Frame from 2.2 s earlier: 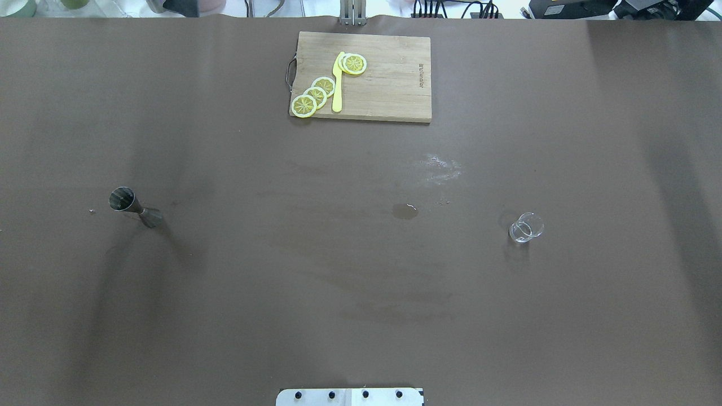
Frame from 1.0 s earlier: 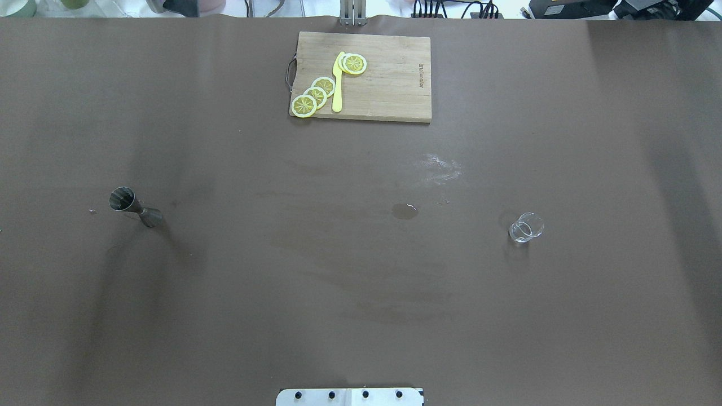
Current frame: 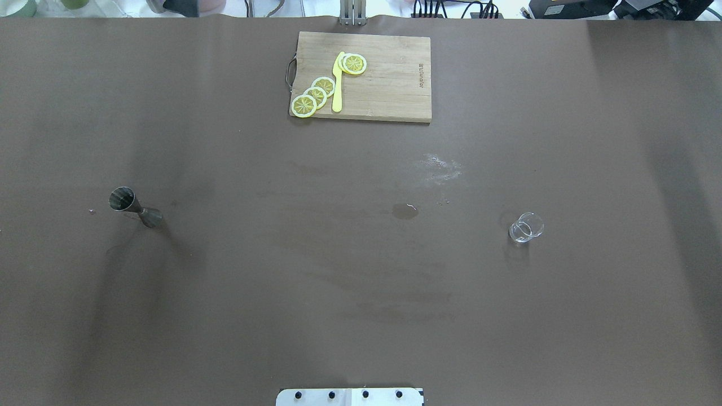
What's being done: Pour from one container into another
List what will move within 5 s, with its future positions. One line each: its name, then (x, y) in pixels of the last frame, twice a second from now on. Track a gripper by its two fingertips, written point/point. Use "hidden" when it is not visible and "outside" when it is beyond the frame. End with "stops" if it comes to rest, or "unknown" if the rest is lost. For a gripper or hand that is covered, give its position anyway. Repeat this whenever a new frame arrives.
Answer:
robot's right gripper: outside outside outside outside outside outside outside outside (721, 136)/outside (695, 145)/(715, 124) (672, 167)/(682, 137)

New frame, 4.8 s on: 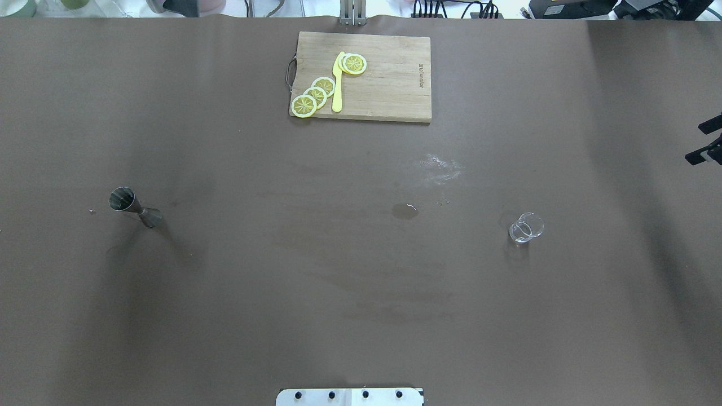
robot's left gripper: outside (3, 152)/(31, 194) (26, 193)/(58, 232) (27, 211)/(63, 248) (25, 217)/(64, 252) (28, 230)/(75, 254) (30, 238)/(82, 256) (29, 244)/(81, 252) (50, 256)/(96, 262) (66, 261)/(110, 266) (78, 240)/(120, 241)
robot's right gripper: (682, 161)/(694, 133) (648, 181)/(654, 148) (611, 196)/(613, 159) (578, 216)/(577, 176) (568, 235)/(564, 194) (556, 232)/(553, 192) (542, 232)/(540, 192) (533, 247)/(529, 208) (527, 250)/(523, 211) (517, 243)/(515, 207) (516, 241)/(514, 208)

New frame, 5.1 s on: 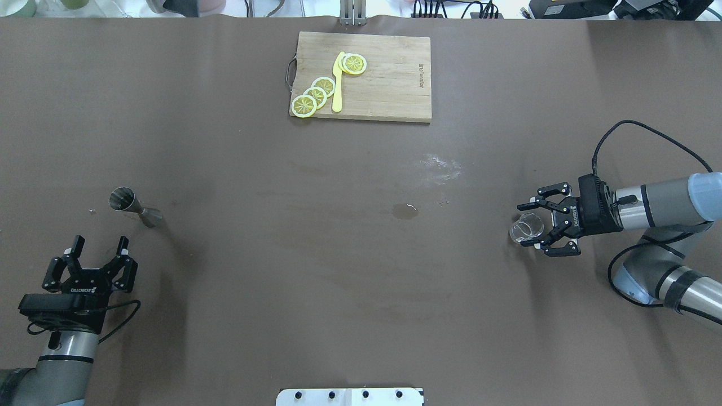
metal jigger: (134, 208) (134, 208) (134, 208) (134, 208) (134, 208) (134, 207) (130, 205) (133, 203) (154, 194) (206, 171) (259, 143)
small clear glass cup: (526, 228) (525, 228) (526, 224) (538, 205) (559, 173) (566, 139) (560, 106) (545, 80) (541, 63) (544, 48) (538, 49)
robot's left gripper: (83, 237)/(124, 237) (99, 228)/(139, 227) (110, 215)/(147, 211) (114, 208)/(151, 203) (113, 202)/(150, 197) (117, 198)/(149, 194) (129, 194)/(140, 193) (134, 193)/(145, 192) (159, 185)/(169, 184) (202, 164)/(212, 165) (254, 140)/(264, 143)
robot's right gripper: (516, 241)/(514, 208) (516, 239)/(514, 210) (514, 236)/(513, 213) (525, 218)/(524, 198) (547, 185)/(546, 164) (554, 153)/(553, 132) (547, 122)/(547, 100) (532, 100)/(533, 77) (525, 85)/(528, 60) (527, 73)/(530, 46) (520, 75)/(523, 48)

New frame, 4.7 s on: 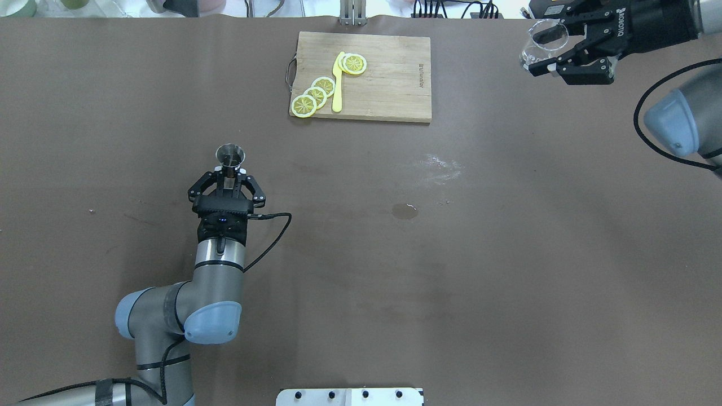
metal jigger: (232, 164) (283, 128) (353, 91) (376, 92) (398, 92) (415, 94) (417, 96) stops
small clear glass cup: (544, 46) (535, 52) (530, 61) (530, 61) (529, 62) (524, 58) (512, 49) (493, 48) (482, 50) (476, 47) (463, 43)
robot's left gripper: (224, 158)/(234, 159) (275, 122)/(285, 126) (345, 88)/(353, 94) (371, 83)/(380, 90) (389, 85)/(398, 92) (408, 99)/(417, 106) (410, 101)/(418, 108) stops
robot's right gripper: (526, 72)/(529, 45) (518, 80)/(521, 53) (517, 90)/(518, 62) (522, 99)/(521, 70) (527, 100)/(525, 72) (519, 86)/(518, 58) (511, 78)/(508, 50) (495, 77)/(491, 49) (488, 81)/(482, 53) (486, 75)/(479, 48) (475, 71)/(467, 45)

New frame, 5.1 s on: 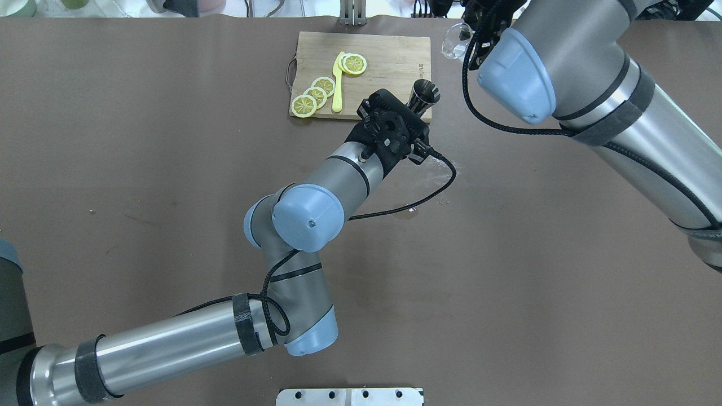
small clear glass cup: (459, 42) (450, 49) (449, 64) (456, 76) (458, 87) hidden hidden hidden hidden hidden hidden
robot's left gripper: (413, 103)/(421, 111) (413, 104)/(421, 111) (412, 112)/(420, 119) (411, 113)/(419, 121) (410, 113)/(419, 121) stops
robot's right gripper: (471, 70)/(463, 44) (460, 74)/(450, 49) (464, 90)/(452, 64) (478, 99)/(465, 75) (479, 110)/(466, 86) (474, 107)/(460, 85) (473, 106)/(458, 85) (478, 107)/(462, 87) (473, 109)/(457, 91) (469, 110)/(454, 91) (460, 104)/(445, 86)

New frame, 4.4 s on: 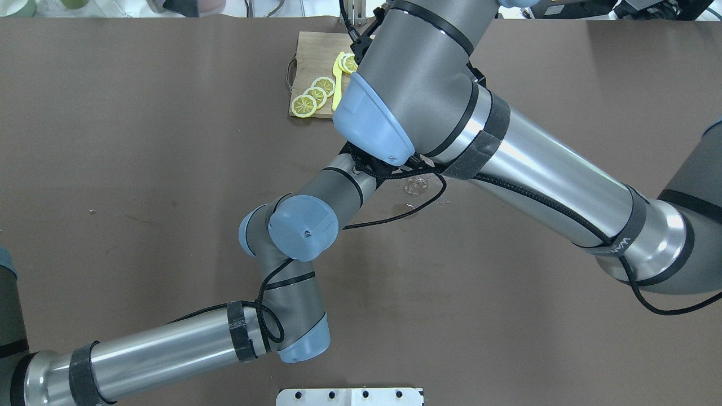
small clear glass cup: hidden hidden hidden hidden hidden hidden hidden (504, 63) (540, 67) (586, 72) (586, 78)
robot's right gripper: (470, 110)/(454, 91) (461, 105)/(446, 87) (455, 100)/(440, 82) (455, 99)/(440, 82) (452, 99)/(437, 82) (450, 99)/(434, 80) (476, 90)/(460, 70) (515, 87)/(497, 64) (558, 90)/(541, 63) (592, 98)/(578, 71) (586, 107)/(575, 80)

